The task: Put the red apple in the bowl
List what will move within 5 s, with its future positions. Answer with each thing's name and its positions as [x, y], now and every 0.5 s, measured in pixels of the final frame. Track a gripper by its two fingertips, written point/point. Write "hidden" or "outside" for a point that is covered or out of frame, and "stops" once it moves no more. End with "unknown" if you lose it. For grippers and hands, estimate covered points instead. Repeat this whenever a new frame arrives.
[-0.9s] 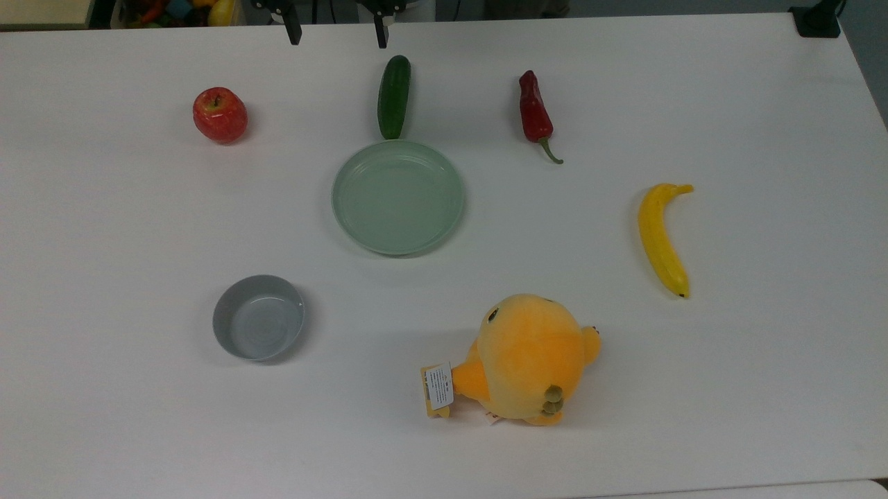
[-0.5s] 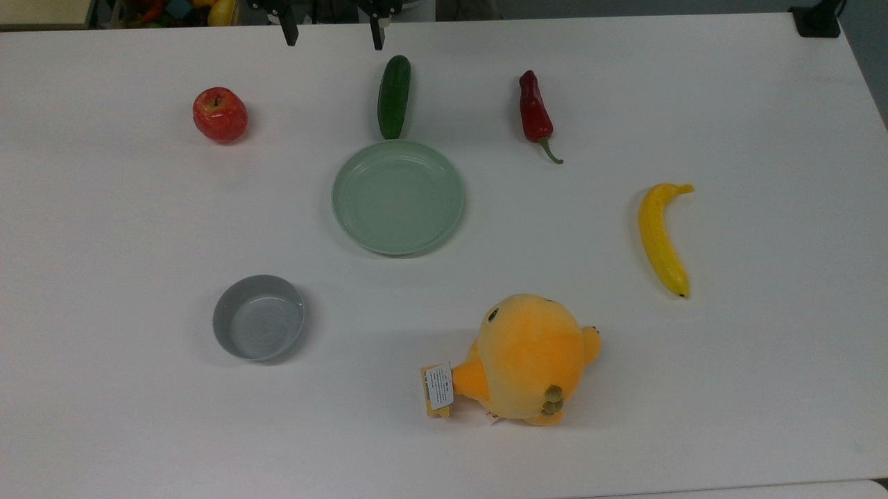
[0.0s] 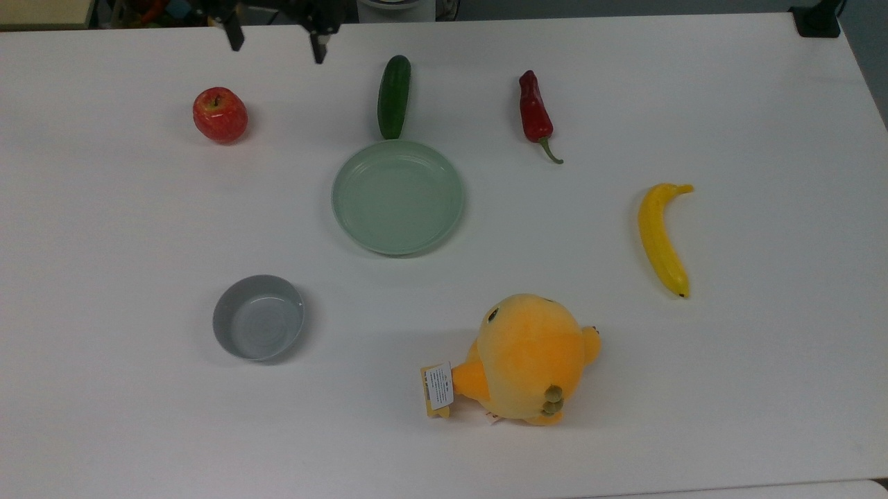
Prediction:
red apple: [221, 115] [221, 115] [221, 115] [221, 115] [221, 115] [221, 115] [221, 115] [223, 116] [219, 128] [225, 175] [231, 234]
gripper: [238, 50]/[312, 63] [129, 41]/[195, 53] [123, 46]/[183, 61] [149, 63]/[197, 79] [174, 84]/[203, 106] [191, 97]/[220, 121] [197, 103]/[231, 127] [204, 110]/[234, 130] [191, 113]/[221, 132] [211, 172]/[244, 194] [214, 216]/[247, 239]

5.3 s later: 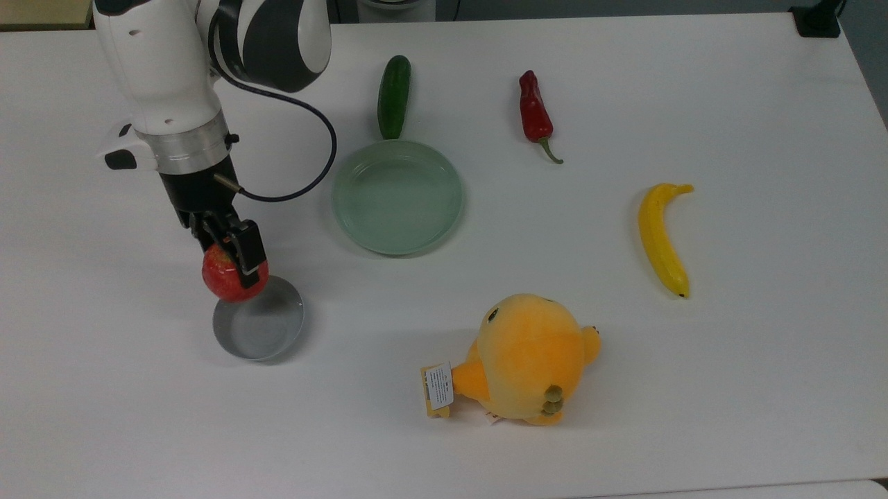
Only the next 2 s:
red apple: [235, 269] [243, 300] [260, 322] stops
gripper: [217, 254]/[250, 278] [223, 290]/[257, 313] [229, 301]/[272, 327] [219, 291]/[266, 317] [204, 142]/[269, 160]

